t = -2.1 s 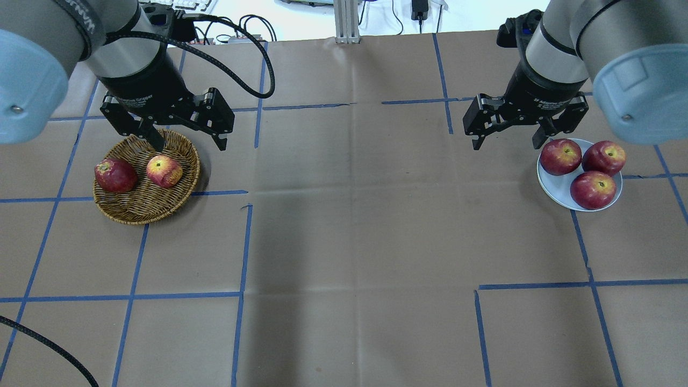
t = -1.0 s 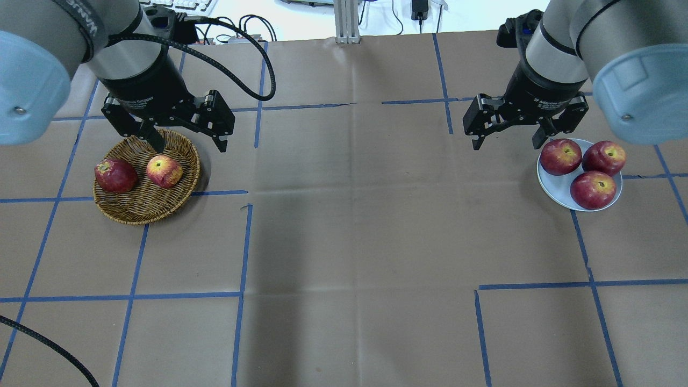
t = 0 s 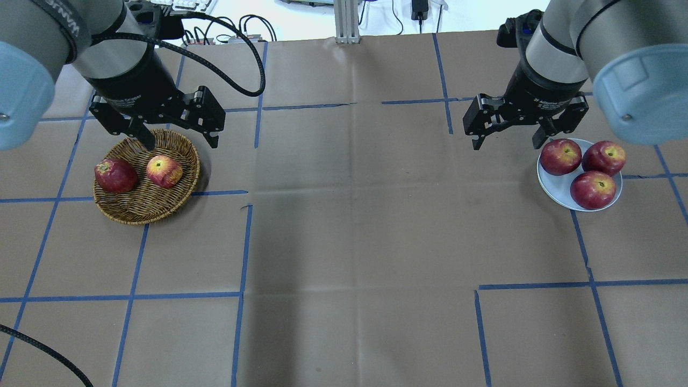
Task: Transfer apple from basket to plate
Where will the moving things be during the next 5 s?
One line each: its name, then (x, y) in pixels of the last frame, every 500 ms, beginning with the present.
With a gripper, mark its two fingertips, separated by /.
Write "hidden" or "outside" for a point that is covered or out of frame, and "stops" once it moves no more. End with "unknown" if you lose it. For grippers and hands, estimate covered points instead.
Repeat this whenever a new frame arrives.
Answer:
red-yellow apple: (165, 171) (165, 171) (165, 171) (165, 171) (165, 171) (165, 171) (166, 172) (177, 160) (223, 149) (287, 164) (327, 173)
robot's left gripper: (156, 146)/(214, 144) (160, 150)/(208, 156) (156, 151)/(194, 162) (141, 153)/(177, 159) (137, 158)/(174, 158) (146, 168)/(181, 167) (154, 169)/(182, 168) (163, 158)/(186, 157) (211, 147)/(236, 145) (282, 164)/(309, 162) (313, 160)/(340, 160)

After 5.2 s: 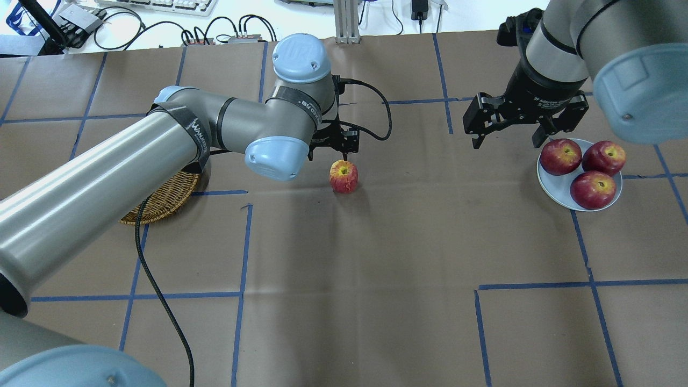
red-yellow apple: (344, 176) (343, 177) (342, 177) (342, 177) (342, 177) (342, 177) (342, 177) (343, 178) (349, 173) (383, 151) (494, 119)
robot's left gripper: (313, 157)/(343, 156) (310, 153)/(345, 153) (304, 149)/(343, 149) (242, 131)/(286, 131) (186, 129)/(233, 132) (163, 125)/(213, 127) (153, 118)/(205, 119) (153, 121)/(205, 121) (155, 125)/(207, 126) (158, 132)/(209, 131) (159, 132)/(211, 130)
robot's right gripper: (477, 144)/(533, 143) (477, 142)/(533, 142) (475, 138)/(531, 138) (452, 132)/(505, 133) (386, 134)/(434, 137) (329, 145)/(369, 148) (323, 164)/(360, 166) (327, 176)/(363, 177) (336, 175)/(359, 176) (360, 149)/(385, 150) (476, 119)/(505, 118)

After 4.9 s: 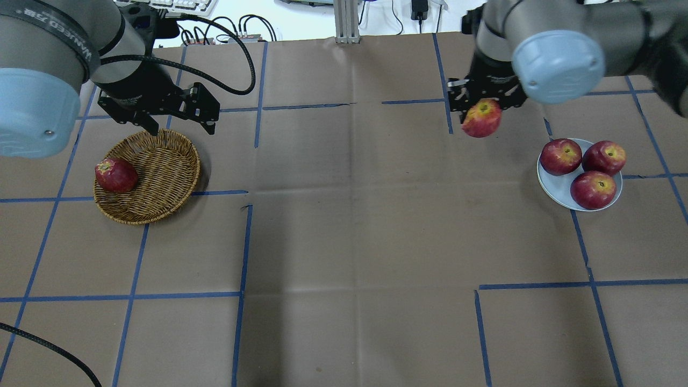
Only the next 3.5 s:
red-yellow apple: (480, 118) (579, 129) (616, 147) (615, 155) (608, 156) (600, 157) stops
robot's right gripper: (459, 120)/(488, 119) (558, 130)/(588, 127) (603, 149)/(631, 145) (595, 158)/(620, 154) (588, 162)/(612, 158) (582, 154)/(619, 149) (581, 131)/(622, 123) (555, 117)/(603, 109)

